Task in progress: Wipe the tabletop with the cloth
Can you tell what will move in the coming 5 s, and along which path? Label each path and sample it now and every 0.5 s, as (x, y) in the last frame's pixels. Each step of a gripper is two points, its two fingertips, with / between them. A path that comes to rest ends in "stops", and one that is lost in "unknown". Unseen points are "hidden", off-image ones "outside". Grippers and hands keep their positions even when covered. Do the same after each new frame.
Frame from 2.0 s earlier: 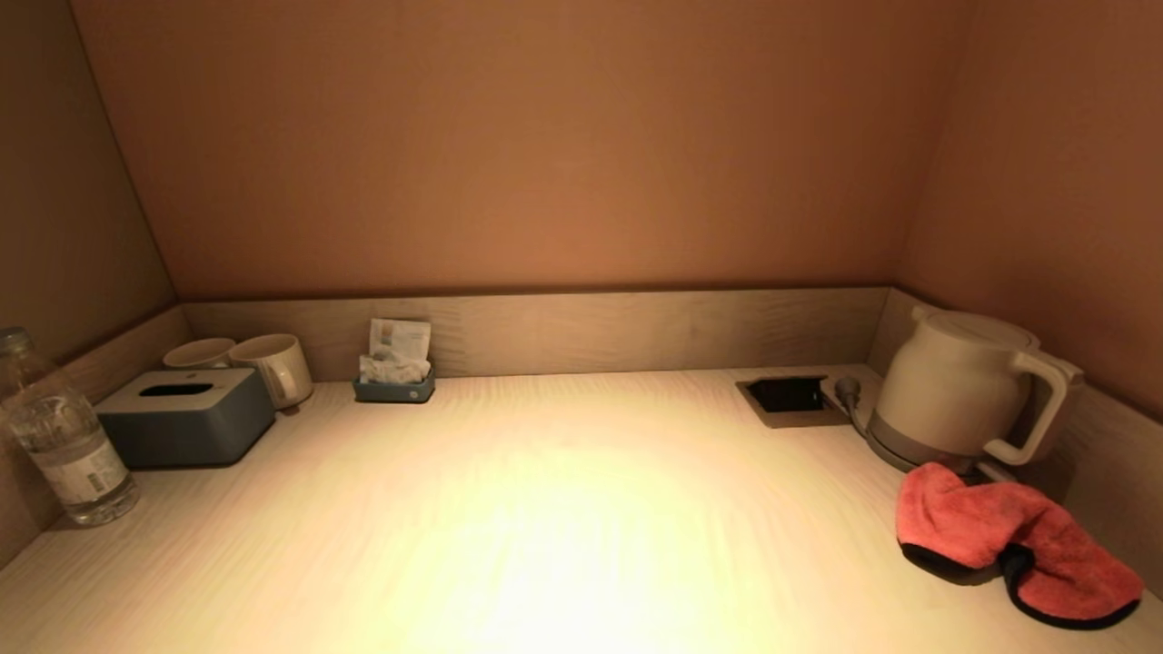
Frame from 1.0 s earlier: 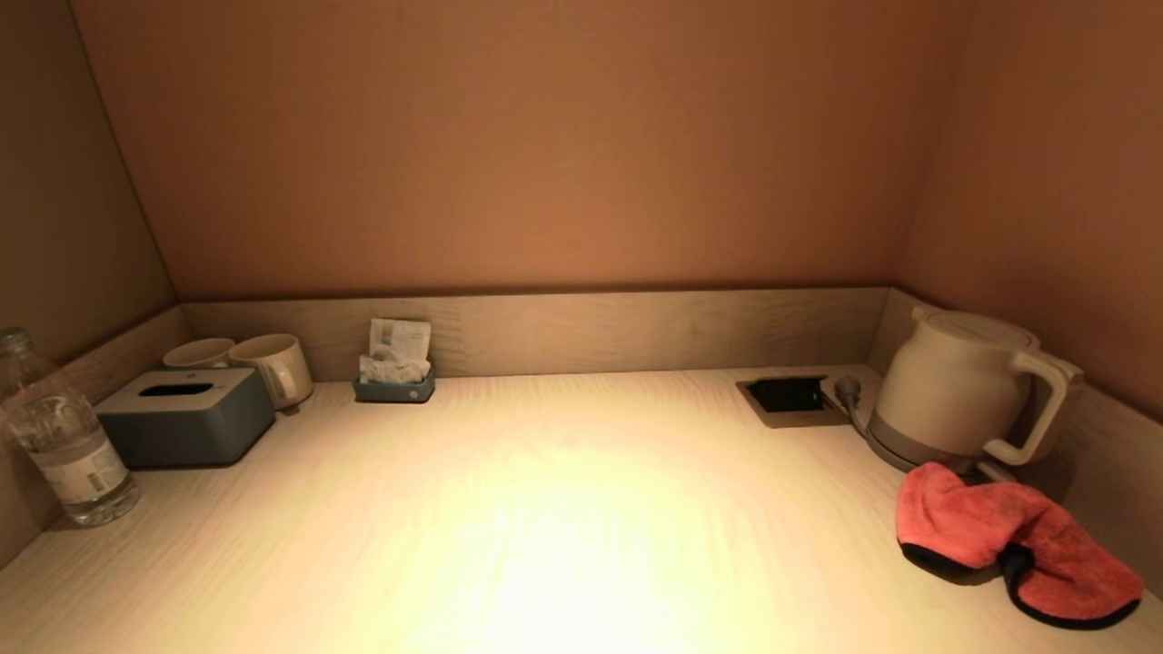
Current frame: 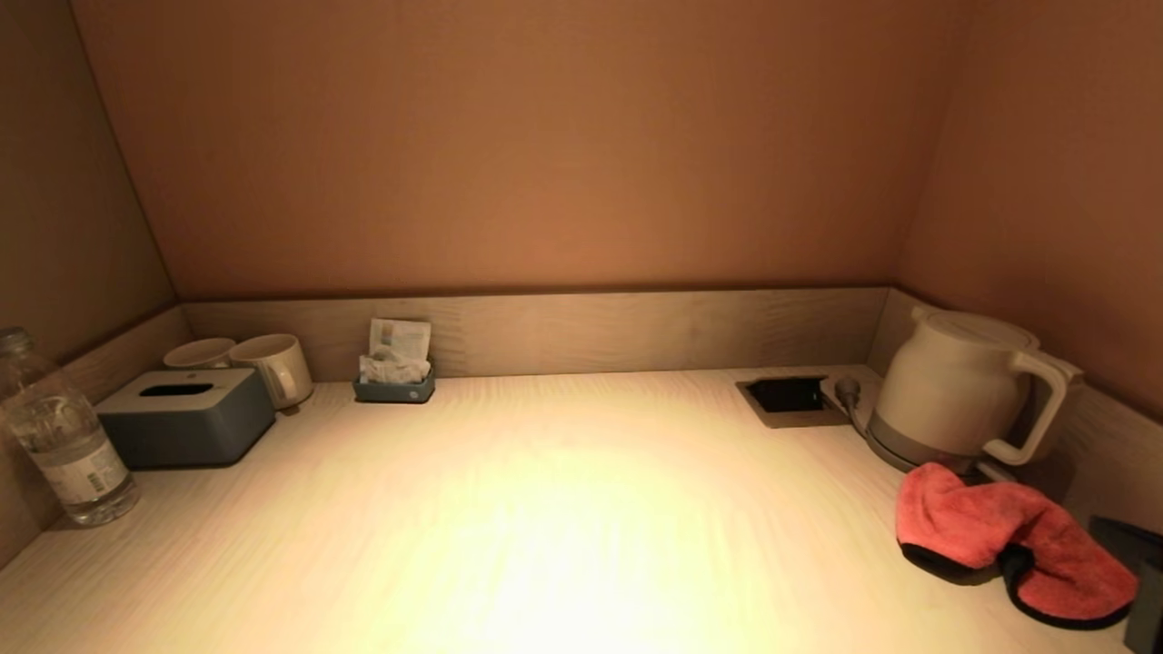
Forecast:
pink cloth: (1014, 543) (1014, 543) (1014, 543) (1014, 543) (1019, 543) (1021, 543) (1017, 542) (1013, 541) (1009, 540) (1008, 521) (965, 454)
robot's right gripper: (1087, 514)/(1088, 514) (1037, 469)/(1038, 469) (1024, 444)/(1025, 444) (1001, 475)/(1036, 485) (970, 482)/(1050, 506) (951, 493)/(1046, 522) (948, 518)/(1031, 543) (978, 523)/(992, 527) (980, 519)/(994, 523) (991, 488)/(1005, 492) (953, 425)/(968, 427)

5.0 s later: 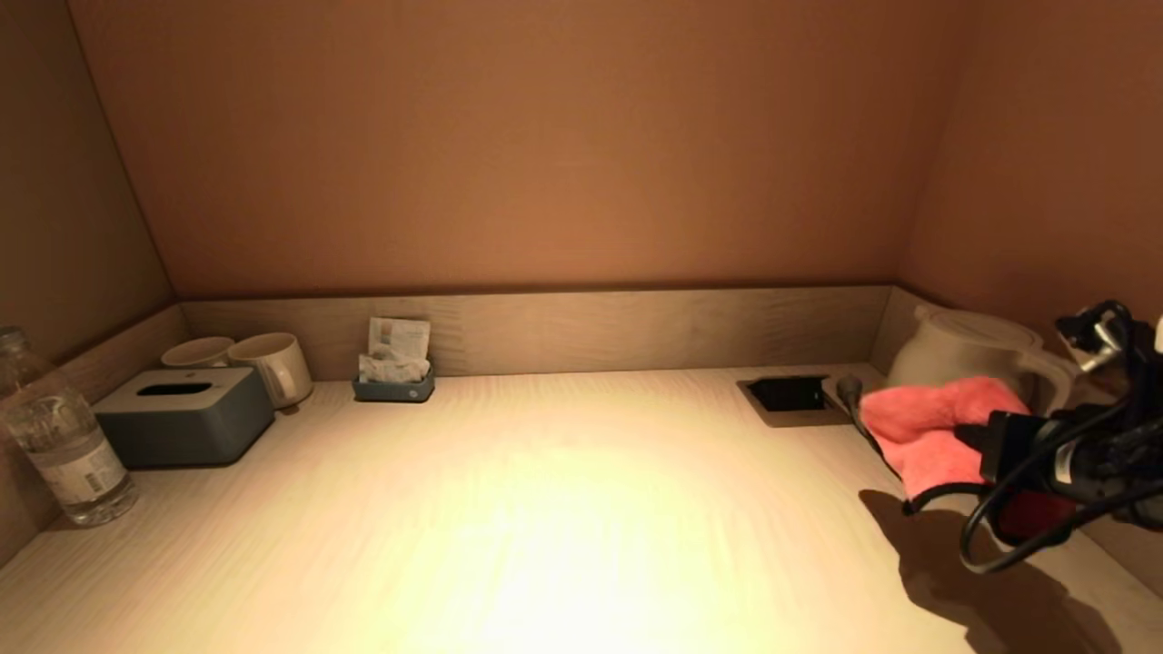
pink cloth: (965, 454) (844, 425) (749, 474) (648, 501) (569, 530) (530, 548) (524, 567) (518, 582) (514, 572) (511, 562) (600, 530)
robot's right gripper: (953, 425)/(968, 427) (830, 386)/(844, 386) (725, 457)/(738, 454) (629, 462)/(642, 457) (550, 498)/(563, 491) (512, 519)/(525, 512) (510, 538)/(522, 530) (508, 558)/(520, 551) (503, 580)/(515, 572) (498, 537)/(510, 530) (592, 506)/(603, 502)

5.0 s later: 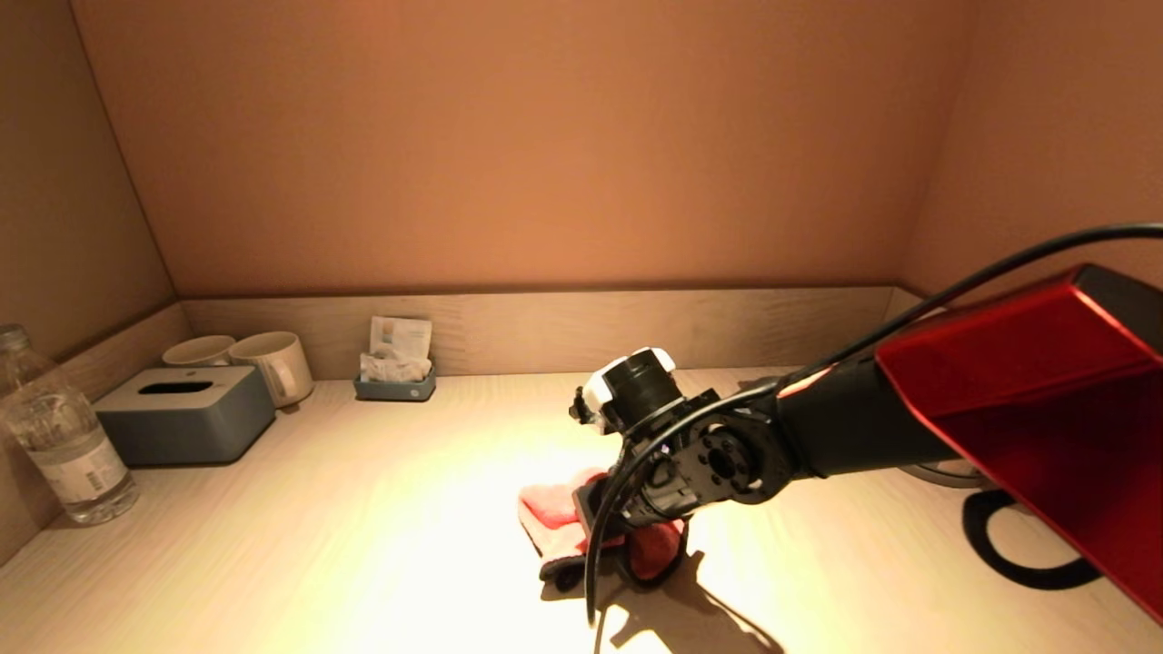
pink cloth: (600, 530) (576, 585) (504, 619) (489, 579) (551, 536) (583, 560) (519, 602) (509, 584) (542, 536) (569, 549) (533, 600)
robot's right gripper: (592, 506)/(603, 502) (566, 560)/(578, 553) (501, 608)/(513, 598) (485, 557)/(496, 549) (550, 516)/(560, 511) (574, 533)/(585, 527) (506, 594)/(518, 584) (470, 564)/(482, 556) (536, 518)/(547, 513) (577, 524)/(588, 518) (518, 597)/(530, 587)

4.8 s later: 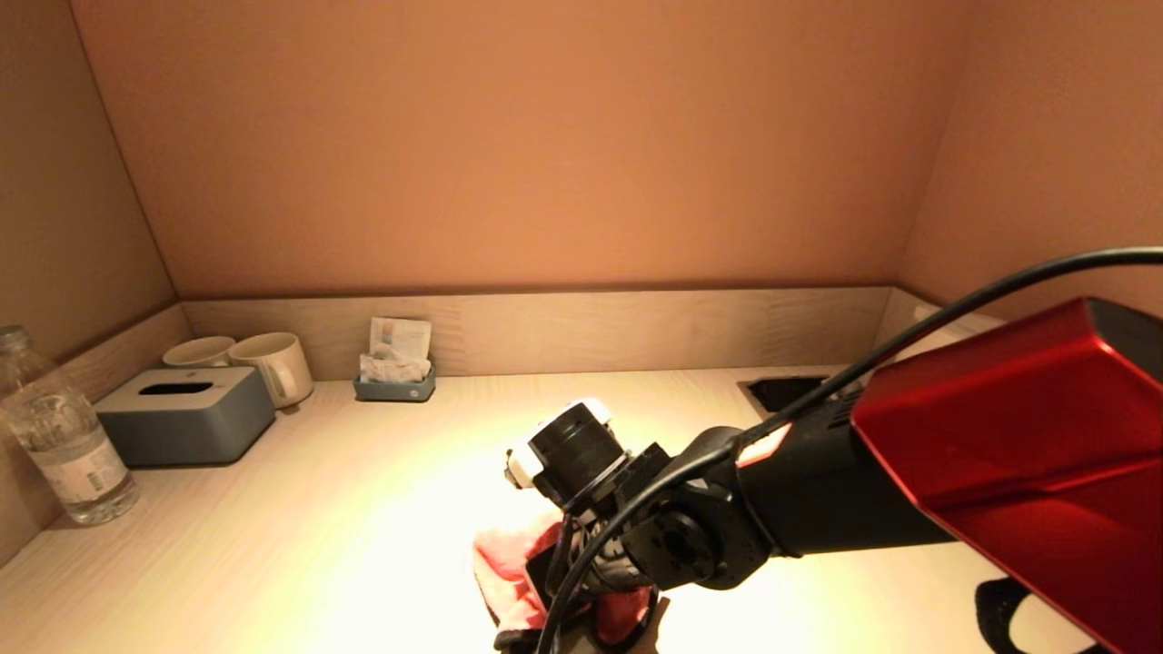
pink cloth: (561, 589) (489, 617) (481, 596) (541, 558) (581, 553) (549, 566) (521, 584) (504, 605) (536, 561) (586, 556) (540, 612)
robot's right gripper: (553, 567)/(564, 559) (484, 604)/(497, 593) (471, 560)/(483, 551) (553, 538)/(564, 532) (578, 538)/(588, 531) (534, 531)/(546, 524) (501, 584)/(513, 576) (478, 614)/(491, 604) (533, 549)/(544, 543) (578, 543)/(589, 538) (520, 598)/(532, 589)

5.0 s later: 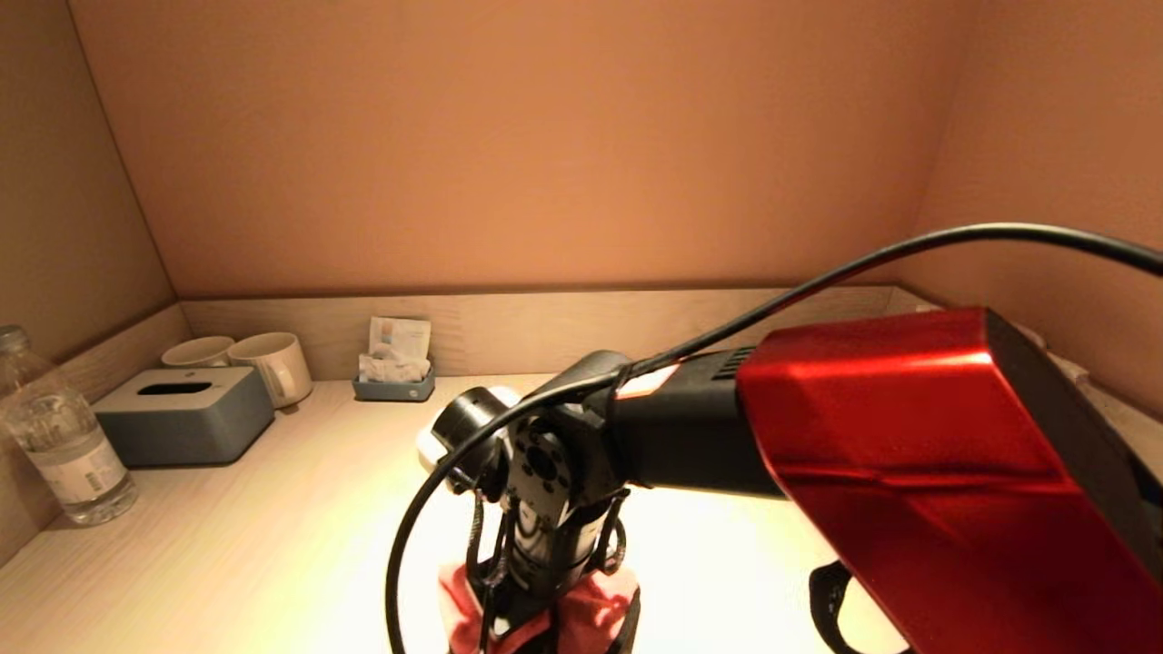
pink cloth: (540, 612) (559, 594) (580, 596) (590, 642) (532, 643) (552, 586) (625, 554) (693, 561) (773, 538) (901, 505) (985, 549)
robot's right gripper: (520, 598)/(532, 589) (510, 578)/(522, 570) (587, 570)/(599, 565) (567, 652)/(581, 642) (515, 642)/(529, 633) (545, 574)/(557, 568) (619, 544)/(631, 540) (671, 531)/(684, 527) (738, 505)/(752, 501) (869, 465)/(887, 465) (955, 476)/(974, 479)

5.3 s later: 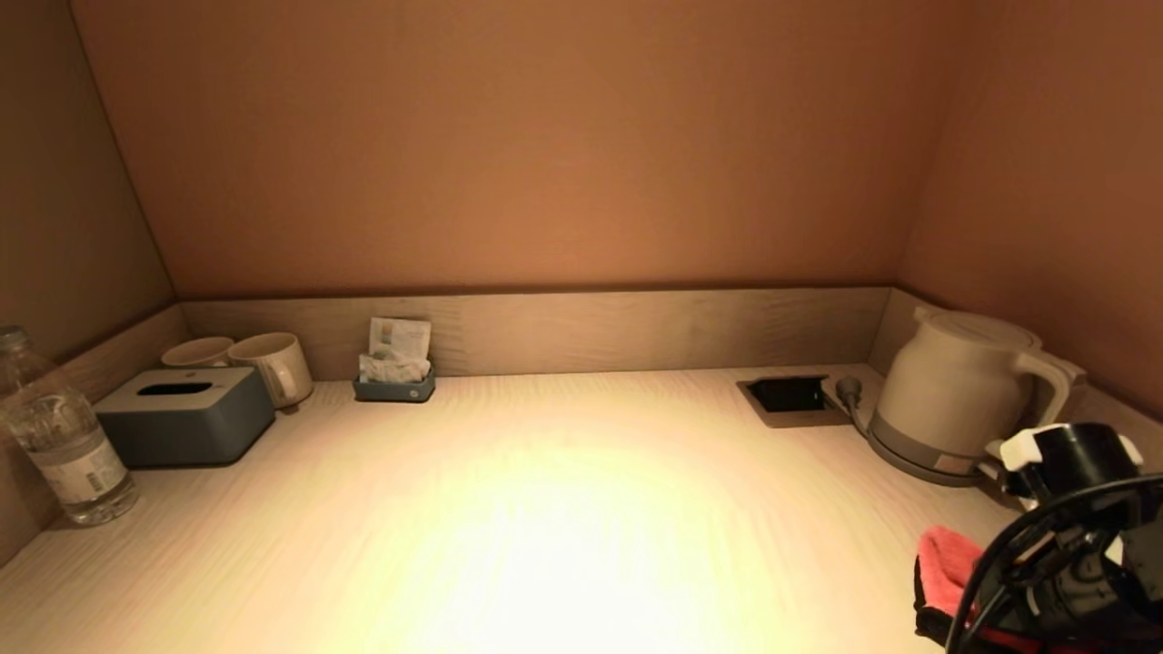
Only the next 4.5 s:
pink cloth: (1021, 603) (1004, 583) (1010, 507) (1013, 484) (1012, 487) (1009, 493) (1009, 494) (1013, 497) (1015, 502) (1006, 521)
robot's right gripper: (999, 621)/(1018, 625) (968, 589)/(985, 590) (996, 466)/(1012, 468) (1003, 445)/(1019, 448) (1003, 455)/(1019, 457) (1001, 457)/(1017, 459) (1003, 457)/(1018, 460) (1005, 459)/(1021, 461) (1008, 462)/(1025, 465) (980, 462)/(1057, 473)

